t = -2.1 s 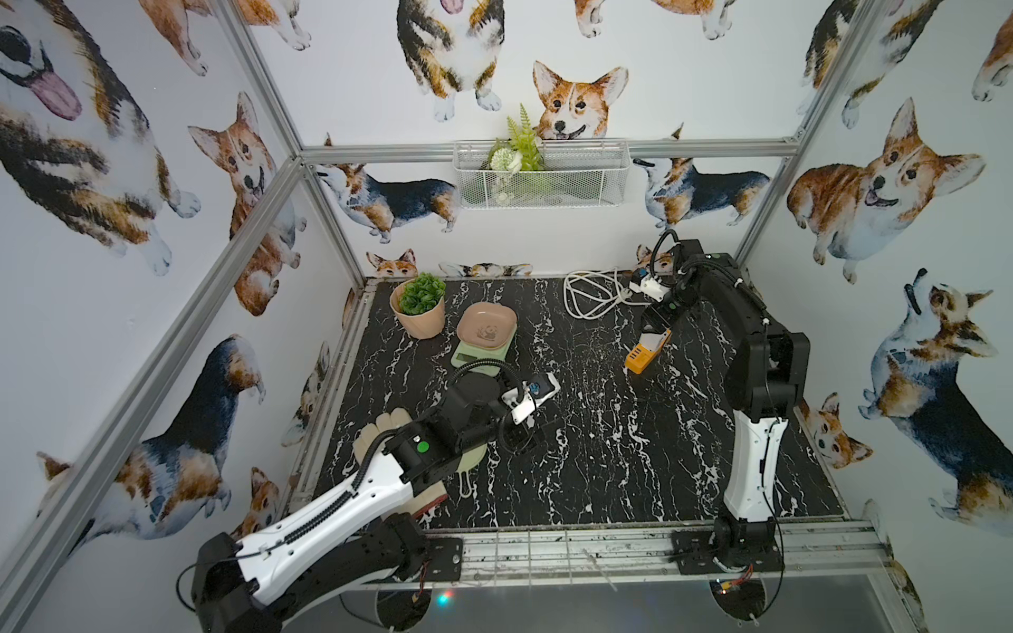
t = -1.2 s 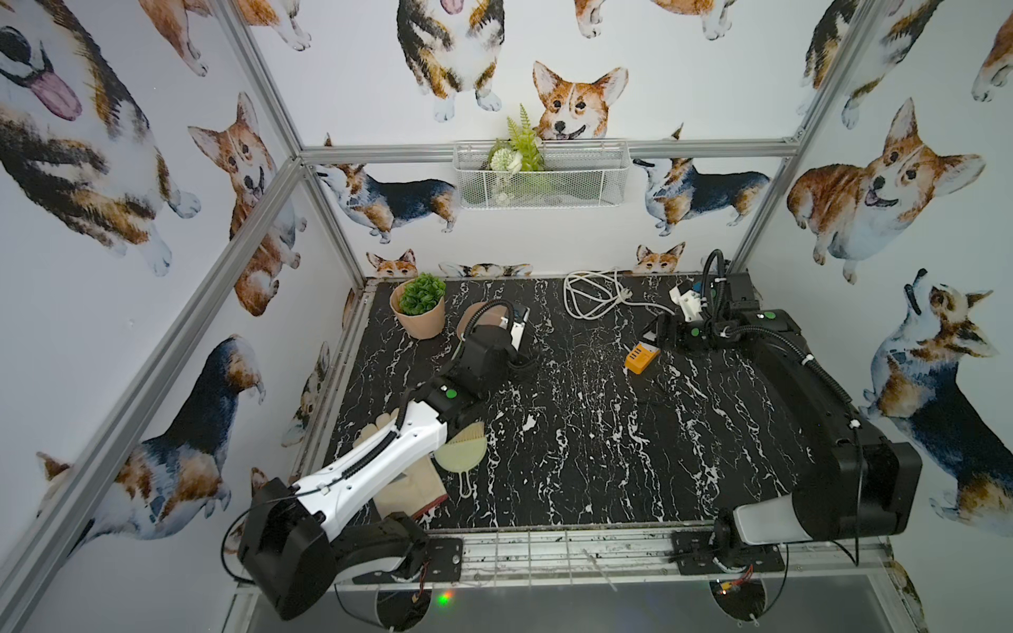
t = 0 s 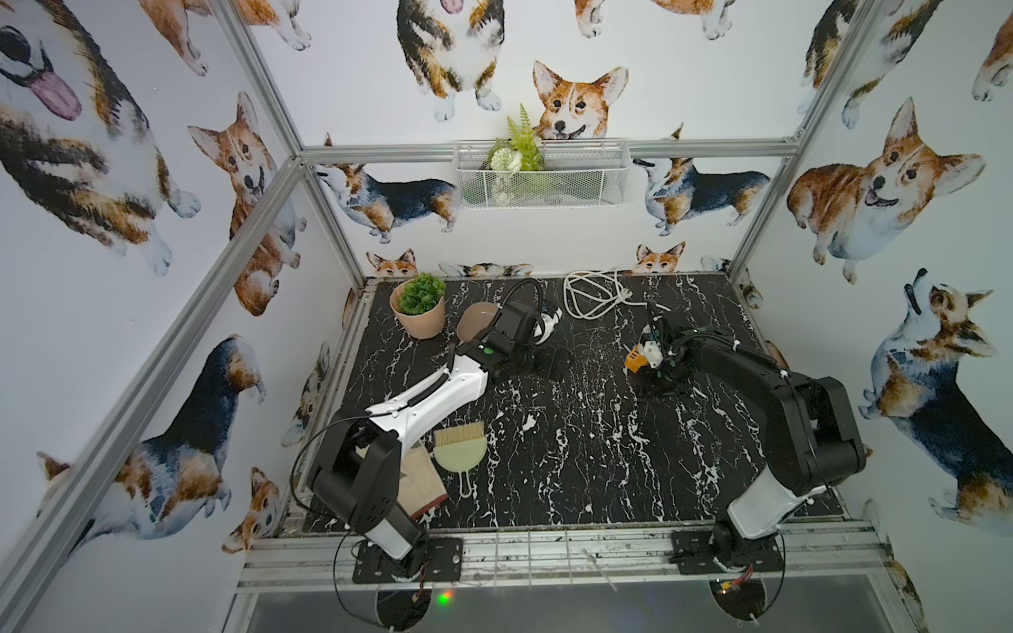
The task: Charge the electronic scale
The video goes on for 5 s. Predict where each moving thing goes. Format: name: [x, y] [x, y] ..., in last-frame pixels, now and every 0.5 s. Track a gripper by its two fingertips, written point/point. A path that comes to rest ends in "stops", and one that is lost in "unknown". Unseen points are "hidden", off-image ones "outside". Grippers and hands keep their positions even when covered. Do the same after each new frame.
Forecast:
thin black charging cable: [658, 385] [658, 385] [658, 385] [658, 385] [658, 385] [658, 385] [654, 385] [646, 385] stops
left gripper: [562, 375]/[564, 359] [568, 385]/[575, 369] [569, 388]/[575, 373] [572, 388]/[579, 373] [575, 387]/[582, 373] [577, 387]/[584, 375] [576, 394]/[583, 382] [584, 391]/[589, 380] [589, 384]/[593, 376] stops
right gripper: [638, 394]/[636, 381] [639, 399]/[635, 389] [641, 401]/[636, 394] [639, 398]/[636, 392] [638, 397]/[635, 391] [637, 395]/[634, 391] [632, 394]/[631, 390] [611, 396]/[609, 391] [602, 396]/[600, 391] stops

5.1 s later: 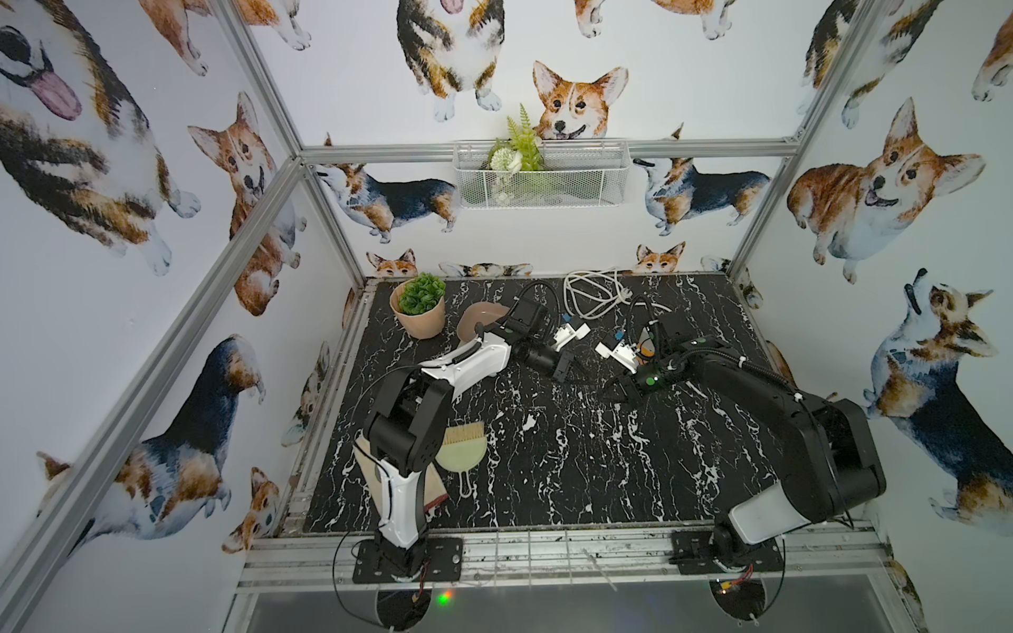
thin black charging cable: [638, 383] [636, 378] [638, 372] [638, 363] stops
left gripper: [592, 381]/[595, 375] [594, 378]/[595, 370] [587, 351]/[587, 345] [588, 342]/[587, 335] [592, 342]/[591, 335] [594, 342]/[592, 335] [595, 342]/[594, 335] [595, 342]/[594, 335] [596, 342]/[594, 333] [594, 345]/[591, 329] [586, 346]/[583, 328]
right gripper: [598, 396]/[597, 391] [603, 381]/[602, 377] [611, 364]/[611, 359] [619, 346]/[620, 341] [602, 345]/[604, 338] [598, 344]/[601, 335] [606, 350]/[610, 335] [602, 347]/[605, 336] [605, 343]/[606, 339] stops

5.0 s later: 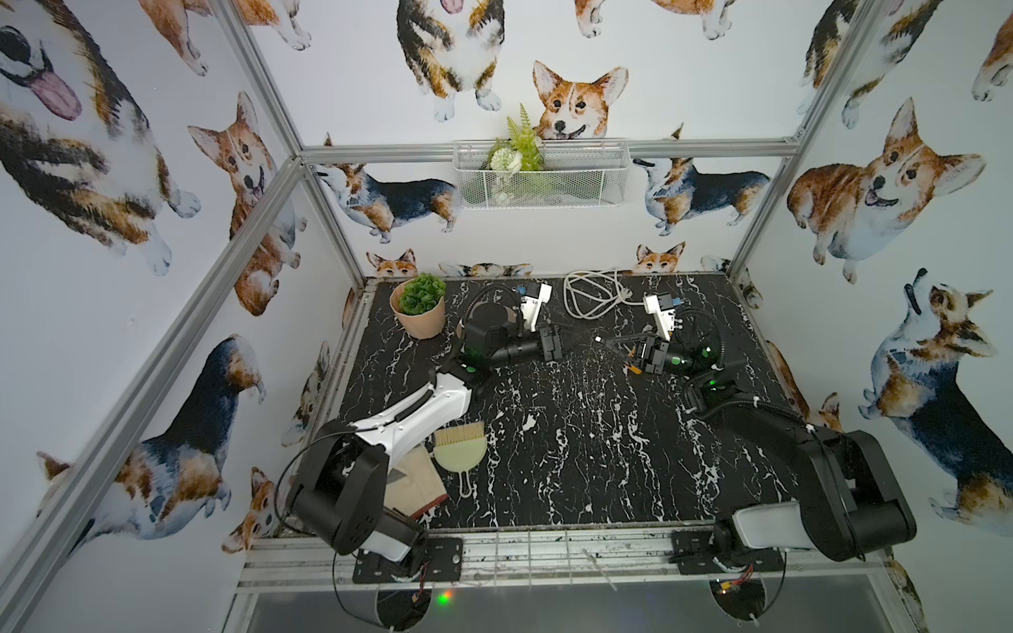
green electronic scale with pink bowl: [484, 337] [484, 337] [484, 337] [487, 336] [502, 336] [532, 350] [544, 350] [551, 349] stops
thin black charging cable: [632, 362] [635, 372] [636, 379] stops
left gripper: [586, 347]/[582, 328] [481, 331]/[480, 318] [472, 330]/[466, 323] [476, 327]/[470, 322] [485, 327]/[480, 324] [508, 344]/[503, 342] [518, 346]/[513, 347] [524, 343]/[519, 347] stops
right gripper: [613, 345]/[614, 340] [613, 362]/[613, 358] [617, 376]/[617, 371] [614, 378]/[614, 373] [612, 379]/[612, 375] [609, 383]/[609, 379] [603, 379]/[603, 375] stops

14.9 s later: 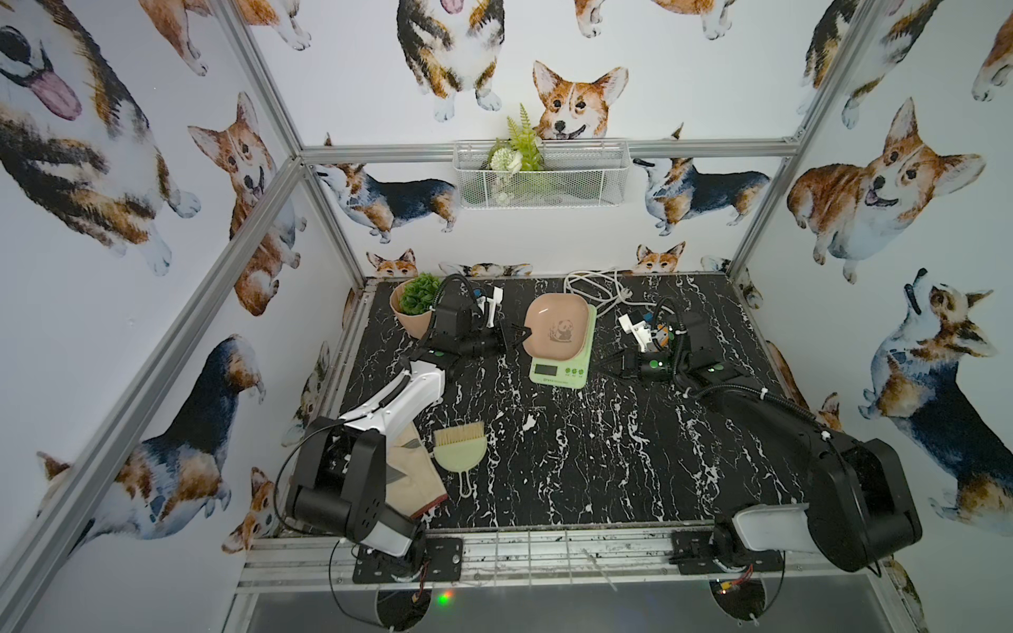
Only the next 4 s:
green electronic scale with pink bowl: [560, 340] [560, 337] [562, 347] [549, 350] [539, 351] stops
left gripper: [532, 331]/[527, 335] [532, 329]/[527, 334] [533, 340]/[529, 343] [524, 342]/[519, 343] [521, 342]/[513, 342] [519, 340]/[500, 335] [473, 373]/[446, 367] [440, 391]/[389, 391] [446, 385]/[394, 385]
right gripper: [595, 367]/[595, 362] [594, 366]/[594, 361] [601, 361]/[602, 353] [616, 366]/[622, 348] [626, 369]/[634, 350] [644, 377]/[654, 353] [677, 400]/[692, 381] [681, 402]/[707, 391] [668, 396]/[704, 388]

